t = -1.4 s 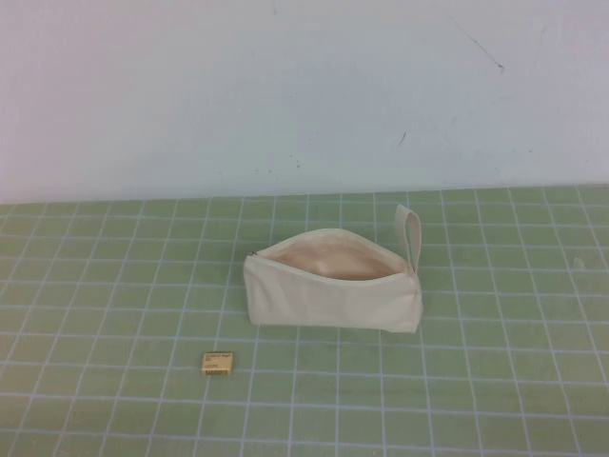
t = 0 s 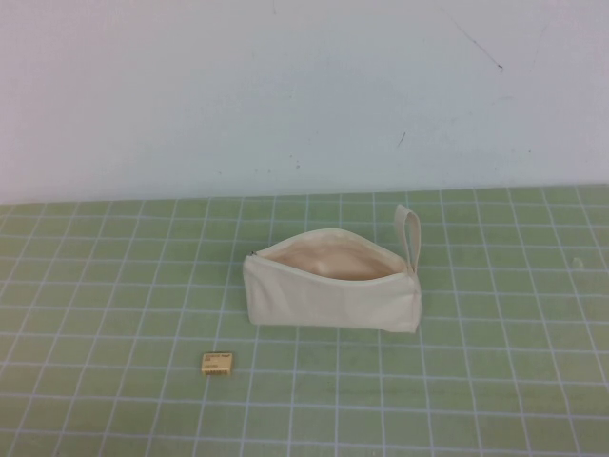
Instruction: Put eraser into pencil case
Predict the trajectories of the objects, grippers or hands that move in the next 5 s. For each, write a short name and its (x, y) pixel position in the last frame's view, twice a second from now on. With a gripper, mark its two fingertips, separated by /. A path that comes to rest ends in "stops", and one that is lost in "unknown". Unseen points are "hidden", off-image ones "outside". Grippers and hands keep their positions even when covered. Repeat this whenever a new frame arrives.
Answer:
small yellow eraser: (217, 363) (217, 363) (217, 363) (217, 363) (217, 363) (218, 363) (241, 295) (265, 228) hidden hidden hidden
robot's left gripper: outside outside outside (177, 340)/(177, 340) (206, 344)/(214, 384) (210, 340)/(218, 380) (214, 360)/(217, 375) (245, 251)/(255, 265) (347, 191)/(360, 199) (333, 188)/(372, 210) outside

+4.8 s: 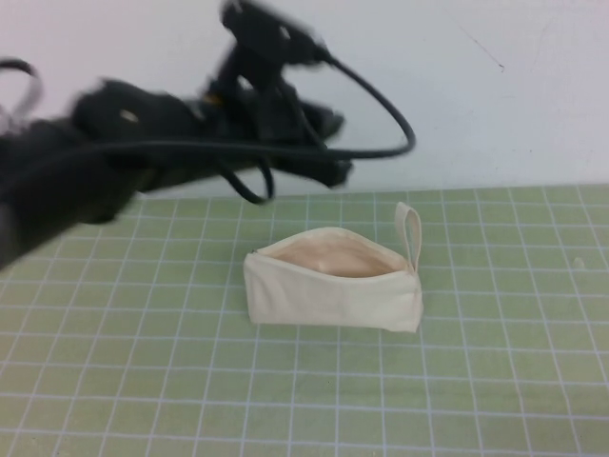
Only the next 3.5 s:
robot's left gripper: (331, 112)/(338, 116) outside outside outside (8, 431)/(8, 431) outside outside outside

